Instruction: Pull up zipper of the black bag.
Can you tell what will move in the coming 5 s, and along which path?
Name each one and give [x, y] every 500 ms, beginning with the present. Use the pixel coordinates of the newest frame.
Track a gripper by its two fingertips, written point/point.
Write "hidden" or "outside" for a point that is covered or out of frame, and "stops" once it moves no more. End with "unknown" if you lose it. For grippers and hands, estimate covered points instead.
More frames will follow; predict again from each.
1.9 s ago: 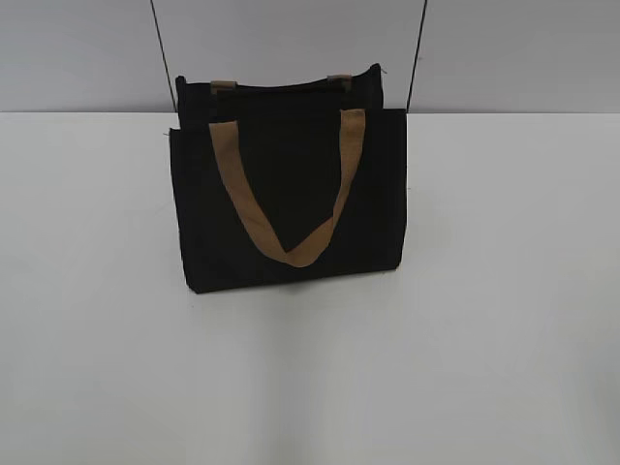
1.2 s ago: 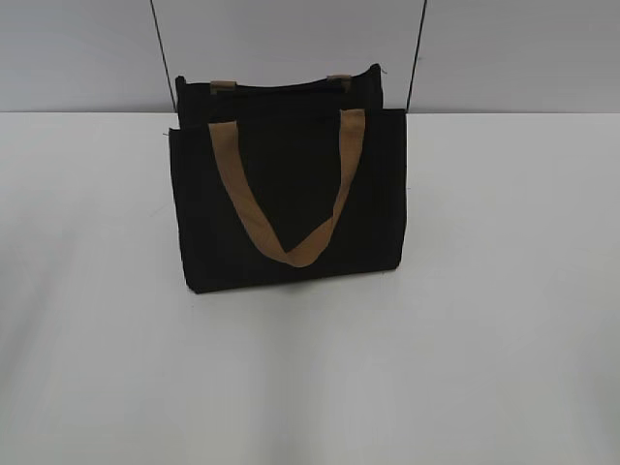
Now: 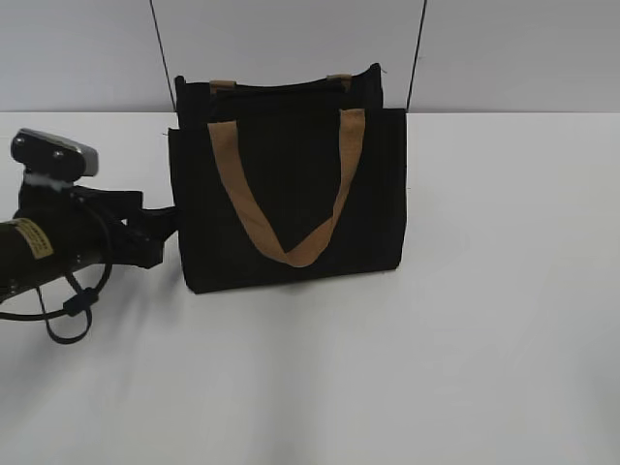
robot's left gripper: [140, 199]/[175, 214] [177, 210]/[201, 224] [188, 201]/[206, 211] [198, 209]/[200, 210] [182, 166]/[183, 167] [116, 67]/[118, 67] [111, 57]/[112, 57] stops
robot's right gripper: outside outside outside outside outside outside outside outside [469, 248]/[504, 204] [274, 180]/[306, 146] [190, 160]/[215, 135]

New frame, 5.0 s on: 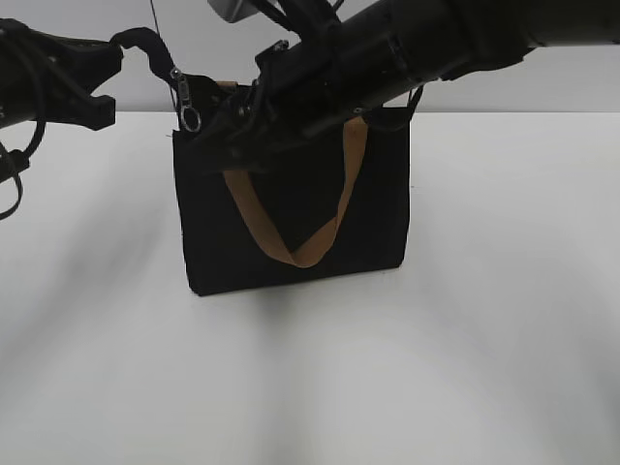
robot's left gripper: [113, 57]/[114, 57] [113, 53]/[115, 53] [131, 55]/[133, 56] [132, 55]/[133, 55] [133, 50]/[134, 50] [125, 86]/[126, 86] [104, 139]/[105, 140] [63, 148]/[65, 148] [61, 146]/[62, 146] [54, 144]/[66, 146] [48, 209]/[95, 213]
robot's right gripper: [190, 160]/[215, 135] [180, 147]/[204, 126] [184, 134]/[206, 119] [188, 122]/[204, 112] [194, 121]/[201, 116] [208, 123]/[208, 123] [232, 110]/[232, 110] [272, 102]/[272, 102] [344, 87]/[344, 87] [354, 92]/[361, 88] [361, 152]/[392, 142]

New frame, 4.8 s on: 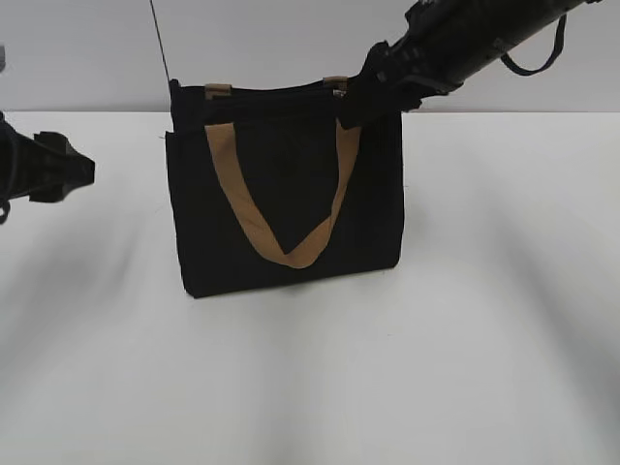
robot's left gripper: [46, 168]/[90, 170] [25, 214]/[75, 220] outside outside outside stops
robot's right gripper: [341, 121]/[368, 108] [397, 175]/[434, 165] [443, 193]/[479, 183] [536, 289]/[573, 264] outside outside stops

